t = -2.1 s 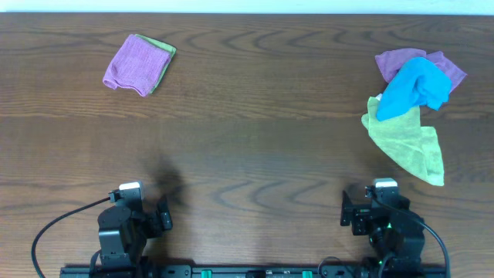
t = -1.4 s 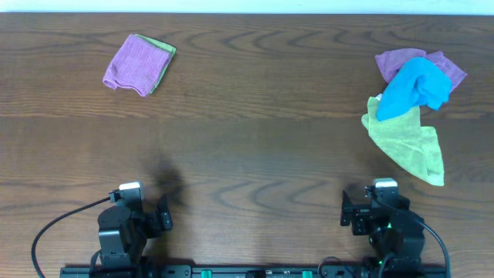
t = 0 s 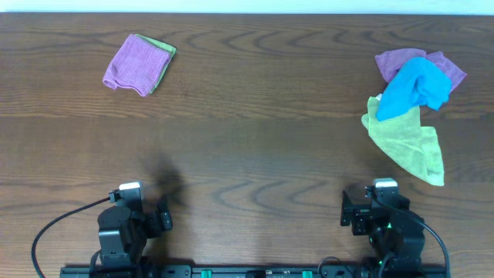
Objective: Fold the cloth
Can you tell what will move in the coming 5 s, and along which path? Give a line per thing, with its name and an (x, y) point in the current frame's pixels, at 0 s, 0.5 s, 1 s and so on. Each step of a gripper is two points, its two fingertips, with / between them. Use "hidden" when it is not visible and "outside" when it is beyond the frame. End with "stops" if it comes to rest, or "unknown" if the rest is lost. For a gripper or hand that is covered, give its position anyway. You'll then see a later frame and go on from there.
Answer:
blue cloth: (415, 86) (415, 86) (415, 86) (415, 86) (415, 86) (415, 86) (414, 87) (400, 93) (330, 107) (261, 122) (273, 80)
robot's right gripper: (344, 193)/(384, 190) (344, 193)/(384, 190) (344, 193)/(384, 190) (349, 191)/(390, 189) (371, 164)/(415, 171) (421, 83)/(467, 96) (400, 77)/(438, 88) (395, 89)/(395, 89) (321, 61)/(321, 61) (243, 119)/(243, 119) (270, 55)/(291, 49)

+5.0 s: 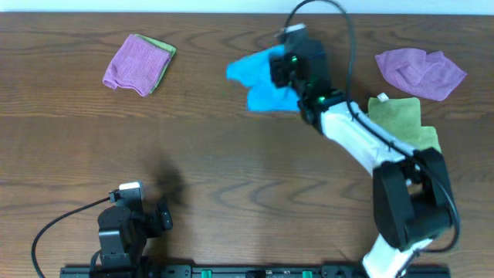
blue cloth: (273, 80) (285, 70) (285, 70) (285, 70) (285, 70) (285, 70) (267, 86) (242, 119) (242, 120) (242, 120) (244, 117)
robot's right gripper: (270, 55)/(291, 49) (264, 86)/(297, 78) (251, 111)/(277, 96) (253, 114)/(276, 100) (256, 111)/(272, 101) (259, 110)/(270, 103) (244, 128)/(244, 128) (200, 177)/(215, 155) (224, 125)/(244, 106) (237, 135)/(254, 119) (245, 128)/(246, 128)

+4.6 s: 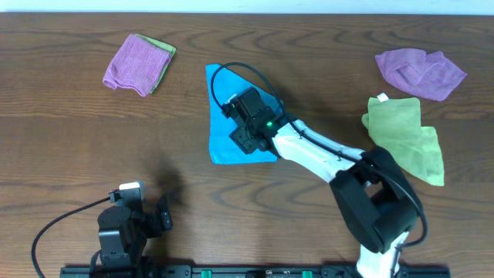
blue cloth: (242, 120) (245, 116) (249, 111) (261, 107) stops
robot's right gripper: (238, 138)/(255, 122) (252, 124)/(252, 124) (304, 76)/(304, 76) (323, 68)/(343, 62) (246, 132)/(262, 120) (241, 137)/(256, 126) (242, 140)/(254, 132) (244, 135)/(249, 132) (245, 138)/(250, 134) (253, 137)/(253, 137) (249, 140)/(261, 132)

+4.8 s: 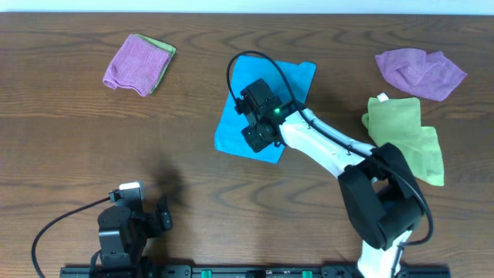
blue cloth: (263, 107) (263, 107) (263, 107) (263, 107) (263, 108) (263, 109) (266, 108) (267, 116) (266, 121) (270, 123) (283, 128)
robot's right gripper: (255, 137)/(257, 136) (247, 140)/(259, 132) (247, 142)/(258, 135) (250, 138)/(252, 137) (250, 140)/(254, 138) (250, 140)/(254, 138) (259, 132)/(259, 132) (267, 141)/(270, 139) (278, 144)/(278, 144) (308, 154)/(308, 154) (333, 157)/(359, 162)

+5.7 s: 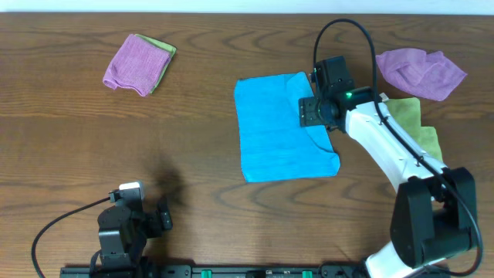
blue cloth: (283, 128) (283, 128) (283, 128) (283, 128) (283, 128) (283, 128) (283, 128) (283, 128) (283, 127) (268, 102) (260, 88)
robot's left gripper: (128, 201)/(164, 197) (116, 203)/(154, 197) (139, 193)/(171, 186) (152, 187)/(180, 175) (177, 170)/(203, 157) (204, 167)/(229, 157) (216, 171)/(238, 153) (237, 178)/(259, 158) (256, 171)/(256, 171) (230, 104)/(231, 103) (214, 76)/(215, 75)
robot's right gripper: (304, 114)/(331, 112) (320, 147)/(346, 148) (325, 160)/(343, 162) (329, 158)/(340, 159) (331, 159)/(340, 159) (336, 168)/(336, 168) (336, 168)/(336, 168) (336, 169)/(336, 169) (335, 169)/(335, 169) (316, 123)/(316, 123) (315, 78)/(315, 78)

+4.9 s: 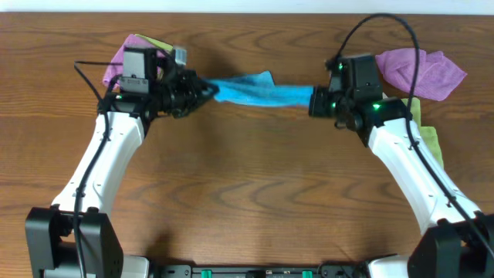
blue cloth: (260, 91) (260, 76) (258, 115) (262, 133) (259, 122) (259, 117) stops
robot's left gripper: (218, 89)/(218, 89) (211, 66)/(212, 66) (209, 132)/(209, 131) (224, 169)/(225, 169) (217, 144)/(218, 144) (213, 120)/(213, 119) (211, 117)/(212, 117) (202, 125)/(217, 117) (189, 115)/(212, 102) (216, 110)/(218, 109) (218, 120)/(219, 119)
robot's right gripper: (314, 97)/(314, 97) (317, 70)/(317, 70) (320, 128)/(320, 128) (321, 156)/(321, 156) (311, 111)/(311, 111) (304, 94)/(304, 94) (300, 99)/(300, 99) (296, 99)/(309, 98) (300, 99)/(320, 98) (303, 98)/(326, 102) (293, 96)/(313, 103)

